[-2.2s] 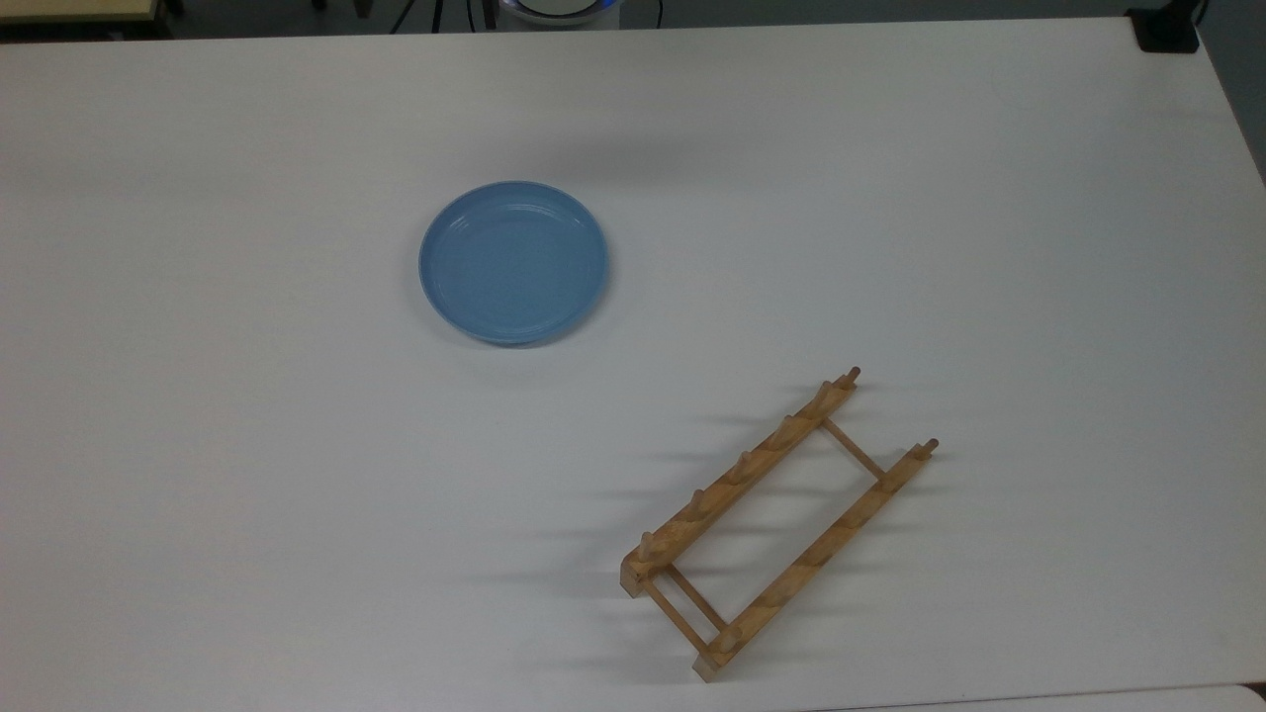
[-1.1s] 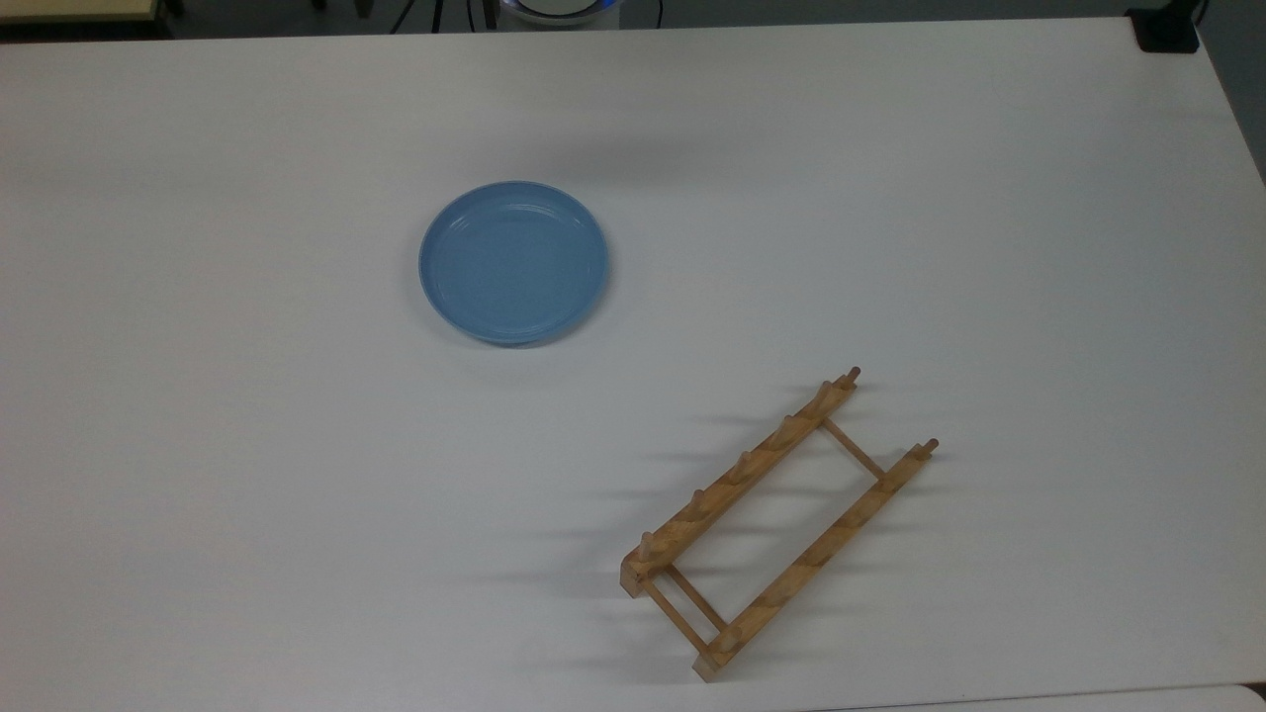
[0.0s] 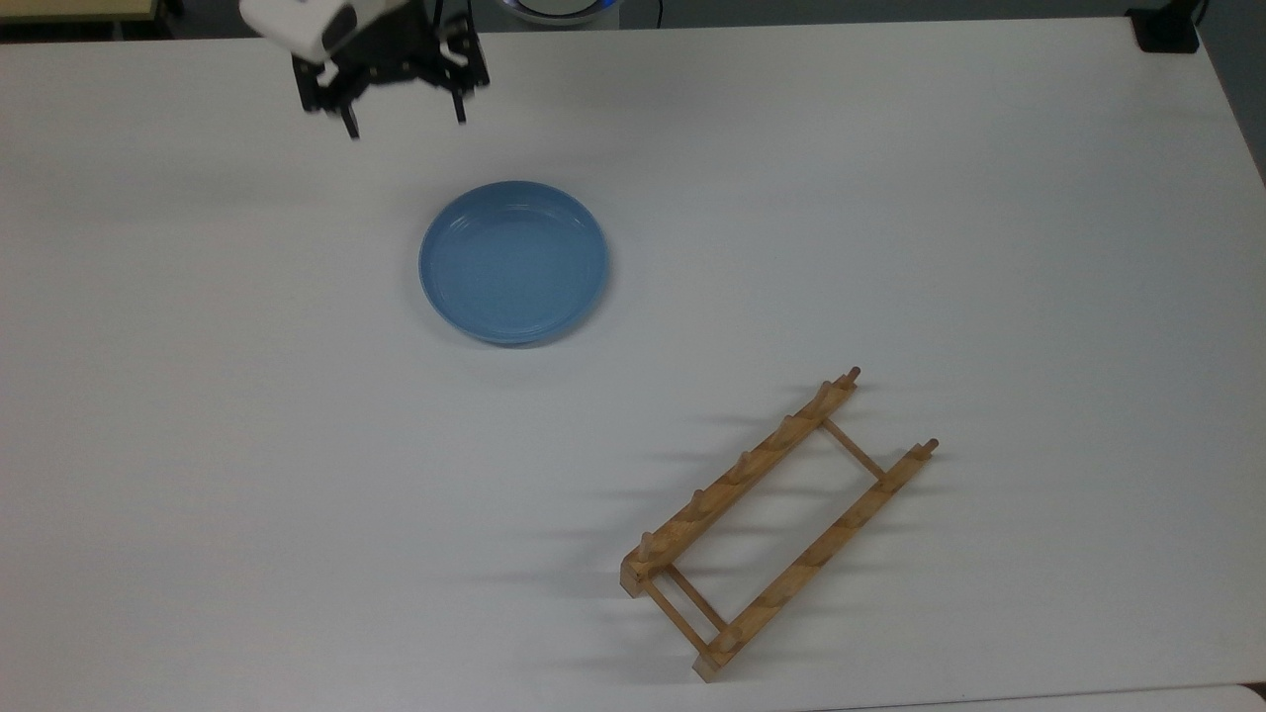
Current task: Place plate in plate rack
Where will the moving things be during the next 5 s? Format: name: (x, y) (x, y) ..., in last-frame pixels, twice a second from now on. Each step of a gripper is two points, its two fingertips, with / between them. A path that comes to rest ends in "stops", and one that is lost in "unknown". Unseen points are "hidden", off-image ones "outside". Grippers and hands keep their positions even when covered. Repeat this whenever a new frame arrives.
blue plate: (514, 263) (514, 263) (507, 254) (502, 241) (513, 242) (516, 252) (543, 252) (636, 204) (867, 234) (942, 345) (945, 375)
gripper: (375, 137)/(468, 124) (399, 232)/(481, 220) (406, 256)/(457, 250) (436, 259)/(449, 259) (440, 261)/(461, 260) (456, 265)/(462, 265) (415, 259)/(420, 259) (467, 171)/(474, 171) (716, 138)/(723, 140) (847, 259)/(852, 262) (861, 297)/(866, 300)

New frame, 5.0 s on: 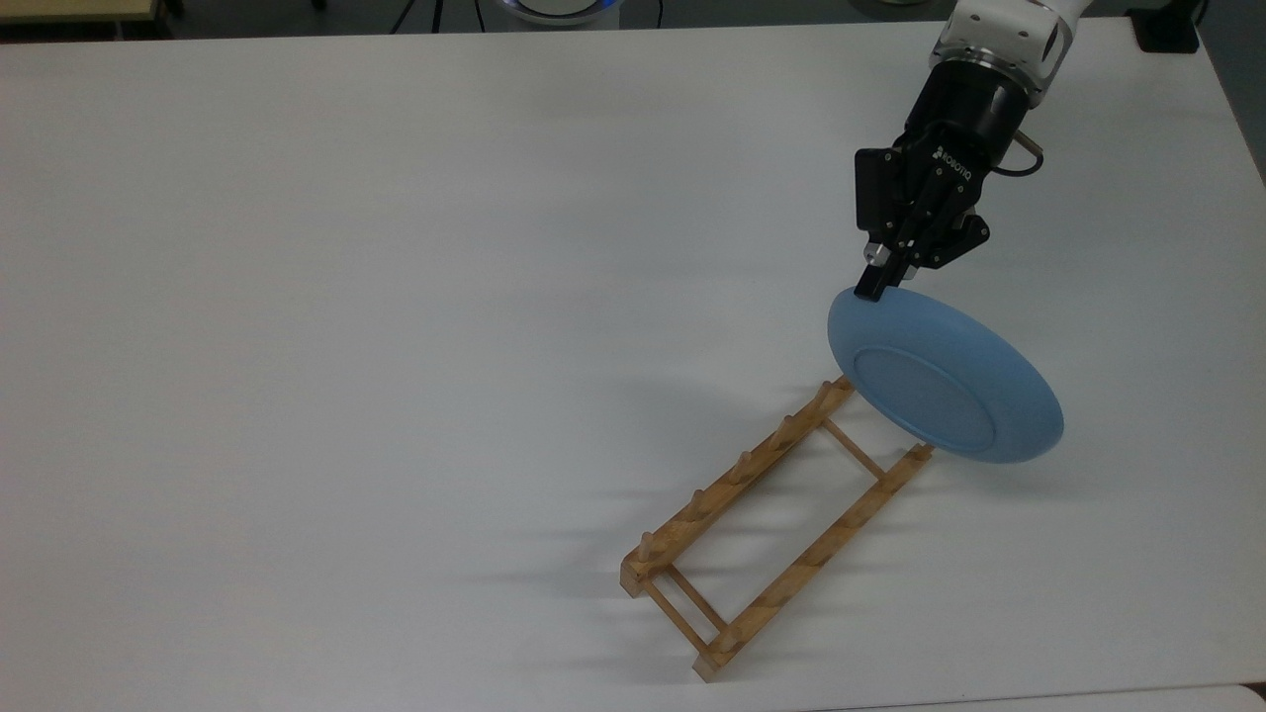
blue plate: (946, 374) (942, 389) (951, 380) (928, 385) (916, 391) (905, 399) (908, 403) (903, 407) (887, 421) (870, 425) (868, 427)
wooden plate rack: (777, 518) (777, 518) (777, 518) (779, 525) (779, 528) (770, 541) (764, 548) (762, 550) (752, 548) stops
gripper: (860, 298)/(865, 301) (858, 309)/(863, 312) (879, 312)/(884, 315) (860, 321)/(864, 324) (850, 326)/(854, 329) (836, 330)/(841, 334) (830, 330)/(835, 333) (826, 332)/(831, 336) (818, 355)/(822, 358) (799, 342)/(840, 371) (780, 264)/(876, 319)

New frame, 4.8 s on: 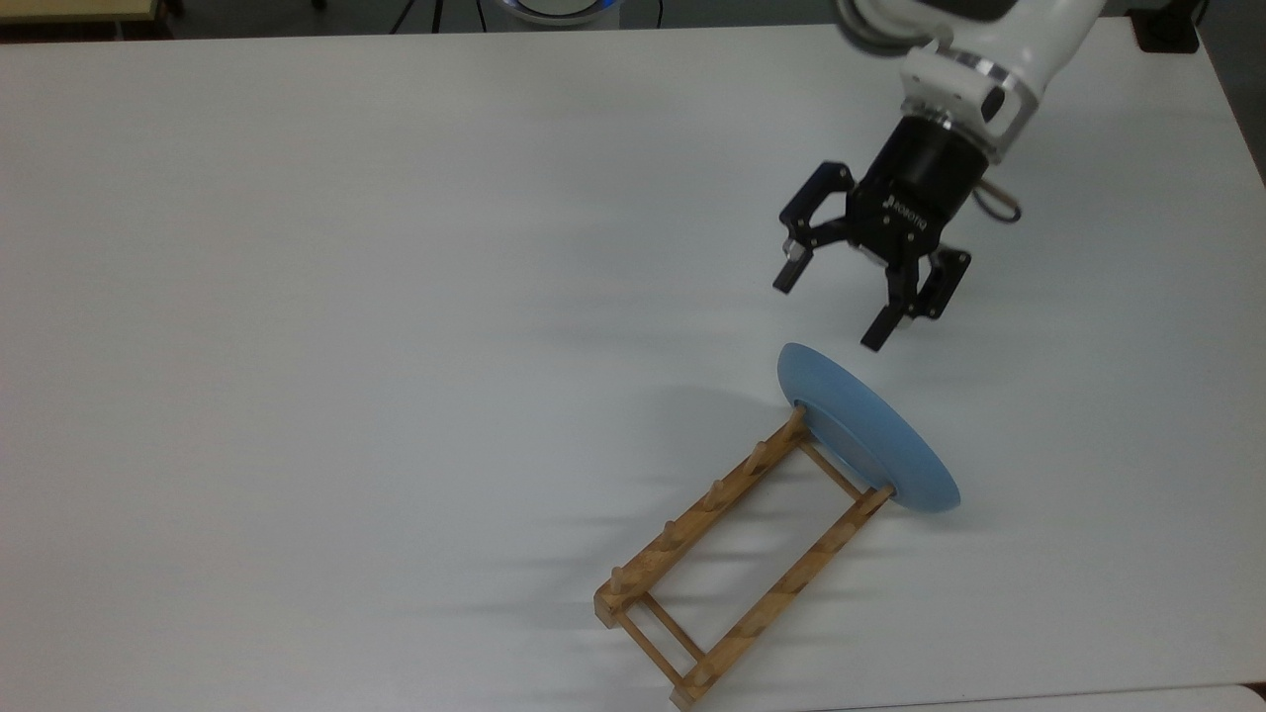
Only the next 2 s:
gripper: (778, 300)/(865, 357) (783, 161)/(892, 208) outside/(820, 26) outside outside

